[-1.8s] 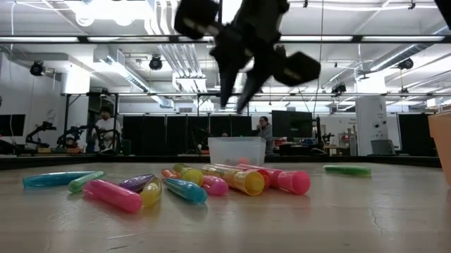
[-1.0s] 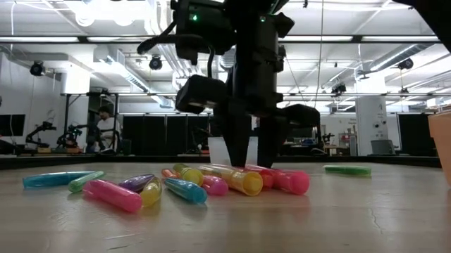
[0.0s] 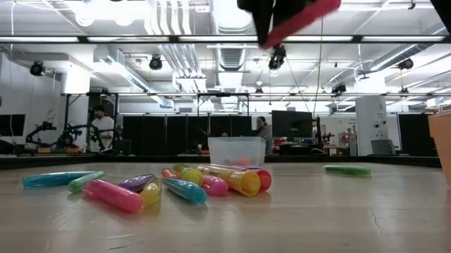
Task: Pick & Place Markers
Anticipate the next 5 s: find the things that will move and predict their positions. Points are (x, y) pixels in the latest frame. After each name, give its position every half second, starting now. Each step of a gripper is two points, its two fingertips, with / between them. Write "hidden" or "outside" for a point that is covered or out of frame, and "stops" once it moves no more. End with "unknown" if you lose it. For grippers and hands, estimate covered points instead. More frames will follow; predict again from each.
thick pink marker: (302, 20) (317, 1) hidden hidden hidden hidden hidden hidden hidden hidden hidden
thick red marker: (247, 176) (247, 176) (247, 176) (247, 176) (247, 176) (247, 176) (247, 176) (250, 176) (256, 174) (293, 107) (381, 32)
slim orange marker: (171, 176) (171, 176) (171, 176) (171, 176) (171, 176) (171, 176) (171, 176) (165, 175) (156, 175) stops
robot's right gripper: (266, 45)/(274, 48) outside outside outside outside (299, 27)/(328, 38) (207, 60)/(225, 72) (205, 143)/(224, 150) (214, 178)/(232, 181) (246, 127)/(252, 128) (363, 37)/(373, 38)

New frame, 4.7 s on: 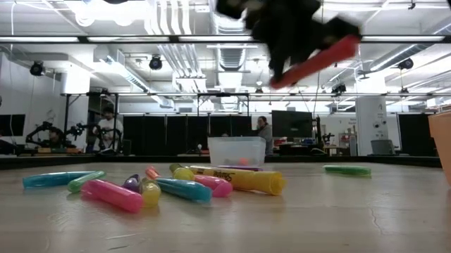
thick red marker: (316, 63) (425, 11) hidden hidden hidden hidden hidden hidden hidden hidden hidden
thick yellow marker: (239, 179) (239, 179) (239, 179) (239, 179) (239, 179) (239, 179) (239, 179) (239, 179) (239, 179) (280, 89) (304, 34)
slim orange marker: (153, 174) (153, 174) (153, 174) (153, 174) (153, 174) (153, 174) (157, 175) (162, 175) stops
robot's right gripper: (280, 82)/(288, 85) (407, 22)/(421, 22) outside outside (449, 51)/outside (231, 29)/(251, 45) (205, 73)/(222, 86) (227, 158)/(246, 163) (233, 190)/(251, 192) (244, 114)/(252, 118) (370, 15)/(381, 17)

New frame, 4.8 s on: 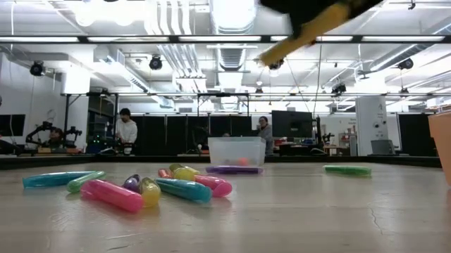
slim yellow marker: (181, 174) (181, 174) (181, 174) (181, 174) (181, 174) (181, 174) (182, 174) (189, 174) (195, 175) (205, 139) hidden
slim pink marker: (209, 184) (209, 184) (209, 184) (209, 184) (209, 184) (209, 184) (211, 184) (218, 184) (225, 185) (238, 185) (244, 186)
slim orange marker: (166, 176) (166, 176) (166, 176) (166, 176) (166, 176) (166, 176) (165, 176) (160, 175) (156, 175) (160, 175) (163, 176)
slim yellow marker: (192, 171) (192, 171) (192, 171) (192, 171) (192, 171) (192, 171) (193, 172) (199, 172) (206, 172) stops
robot's right gripper: (299, 42)/(308, 45) outside outside outside outside (271, 38)/(291, 46) (162, 81)/(187, 92) (167, 146)/(195, 152) (173, 172)/(196, 175) (174, 149)/(182, 151) (243, 66)/(251, 68)

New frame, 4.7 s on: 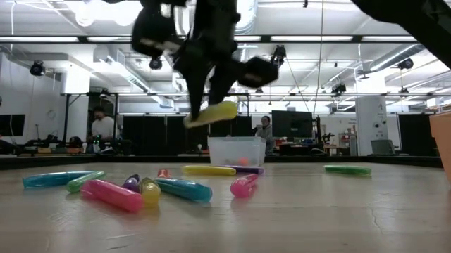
robot's left gripper: outside outside outside outside outside outside (142, 8)/outside (128, 96)/(140, 83) (106, 130)/(119, 121) (89, 163)/(103, 159) (83, 172)/(93, 170)
robot's right gripper: (198, 118)/(205, 120) (256, 33)/(265, 36) outside outside outside outside outside outside outside outside outside

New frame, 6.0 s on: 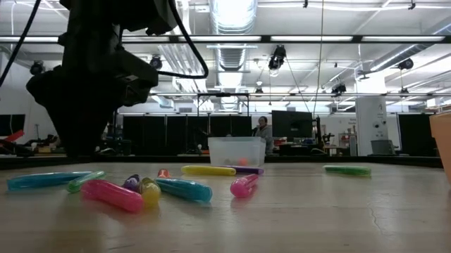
slim blue marker: (49, 181) (42, 180) (35, 164) (30, 103) hidden hidden hidden hidden hidden hidden hidden
robot's left gripper: (78, 151)/(91, 149) (69, 176)/(80, 177) (85, 164)/(87, 164) (55, 79)/(57, 77) outside outside outside outside/(9, 15) outside outside outside
robot's right gripper: outside outside outside outside outside/(315, 7) (295, 14)/(303, 18) (291, 15)/(299, 19) (313, 75)/(322, 73) (327, 137)/(337, 136) (344, 169)/(353, 168) (344, 174)/(345, 174)

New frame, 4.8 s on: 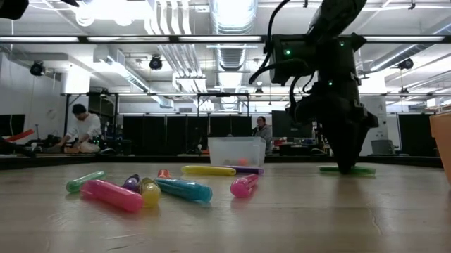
slim green marker: (347, 170) (297, 96) hidden hidden hidden hidden hidden hidden hidden hidden hidden
robot's right gripper: (346, 175)/(348, 174) (296, 118)/(297, 119) outside outside outside outside (209, 11)/(217, 31) (225, 41)/(232, 54) (222, 41)/(229, 53) (221, 40)/(228, 53) (227, 76)/(233, 83)

